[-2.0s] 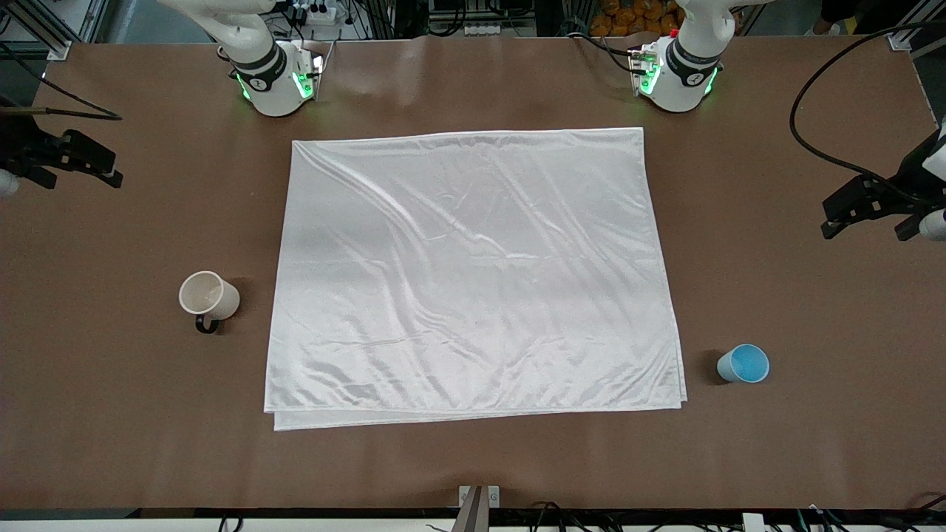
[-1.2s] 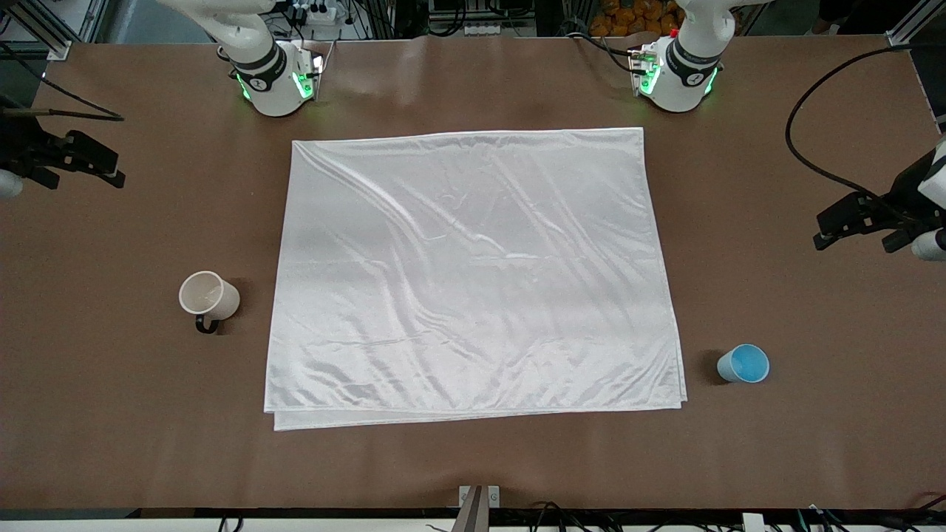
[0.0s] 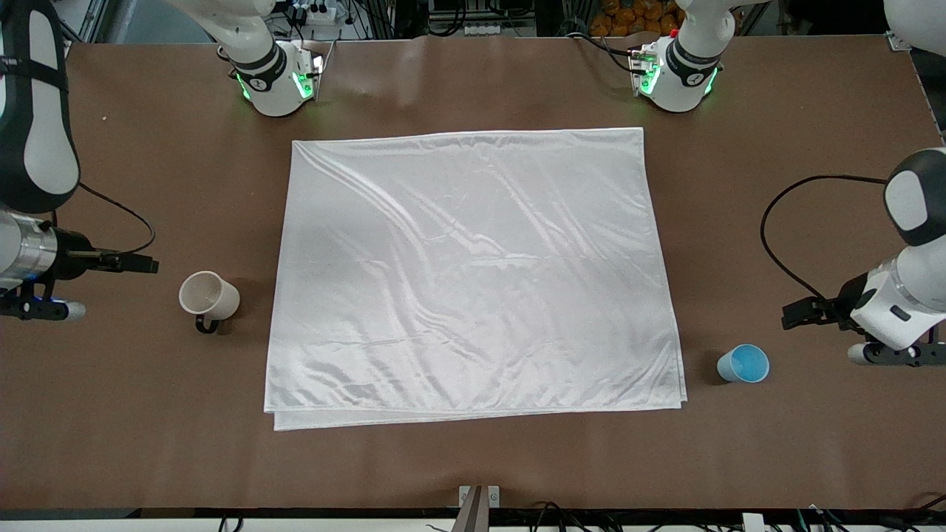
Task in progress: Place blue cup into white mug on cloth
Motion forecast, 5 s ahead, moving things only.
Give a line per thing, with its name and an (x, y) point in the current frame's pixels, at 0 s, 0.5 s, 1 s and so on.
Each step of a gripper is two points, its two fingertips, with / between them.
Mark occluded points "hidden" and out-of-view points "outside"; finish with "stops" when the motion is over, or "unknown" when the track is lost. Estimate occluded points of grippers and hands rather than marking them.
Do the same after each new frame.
white mug with black handle: (210, 297) (210, 297) (210, 297) (211, 297) (211, 297) (211, 295) (230, 291) (289, 285) (358, 281) (409, 284) (445, 281)
blue cup: (743, 364) (743, 364) (743, 364) (743, 364) (743, 364) (744, 367) (750, 364) (753, 340) (739, 310) (720, 284) (694, 267)
robot's left gripper: (786, 325)/(838, 325) (767, 352)/(813, 353) (757, 362)/(801, 364) (746, 366)/(788, 368) (746, 368)/(764, 369) (744, 371)/(746, 371) (763, 379)/(766, 379) (764, 352)/(767, 352) (755, 319)/(758, 319) (726, 291)/(728, 292) (707, 282)/(710, 283)
robot's right gripper: (109, 263)/(155, 267) (140, 299)/(181, 304) (167, 316)/(205, 320) (184, 319)/(219, 321) (201, 321)/(208, 321) (201, 320)/(209, 320) (209, 315)/(217, 315) (283, 313)/(291, 314) (347, 299)/(355, 302) (397, 310)/(404, 314) (426, 303)/(433, 307)

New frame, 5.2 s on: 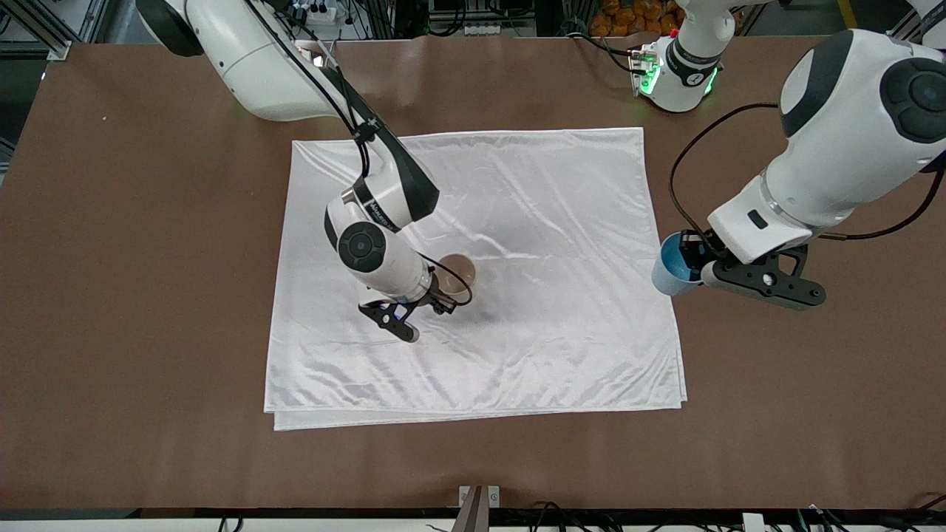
blue cup: (681, 263) (653, 254) (620, 245) (587, 236) (549, 238) (507, 247) (466, 257) (464, 266) (464, 273) stops
robot's left gripper: (693, 278)/(696, 279) (667, 269)/(670, 270) (639, 260)/(642, 261) (604, 247)/(607, 248) (552, 250)/(554, 251) (504, 257)/(506, 258) (483, 266)/(485, 267) (477, 276)/(479, 277) (470, 272)/(472, 273) stops
robot's right gripper: (437, 299)/(444, 303) (442, 298)/(453, 304) (407, 299)/(441, 317) (336, 316)/(375, 328) (276, 325)/(317, 332) (230, 317)/(271, 321) (201, 272)/(246, 275) (152, 235)/(204, 235) (127, 222)/(183, 218) (95, 215)/(155, 211) (85, 212)/(144, 209)

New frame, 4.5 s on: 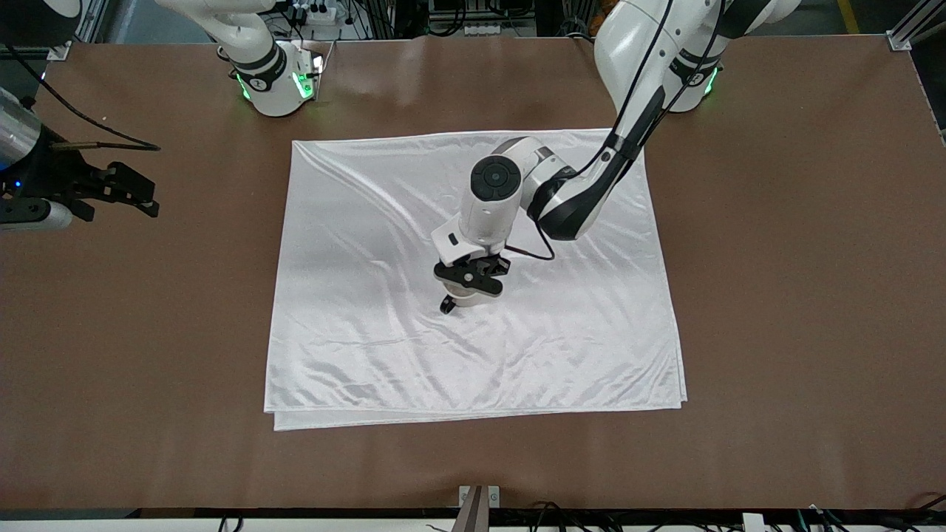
robot's left gripper: (471, 273)/(473, 273) (466, 272)/(478, 276) (466, 282)/(512, 293) (593, 260)/(654, 258) (712, 267)/(774, 259) (809, 272)/(870, 256) (821, 267)/(880, 257) (799, 256)/(856, 247) (802, 243)/(860, 233) (805, 234)/(864, 224) (805, 233)/(864, 224)
robot's right gripper: (95, 215)/(155, 211) (85, 212)/(144, 209) (67, 202)/(127, 201) stops

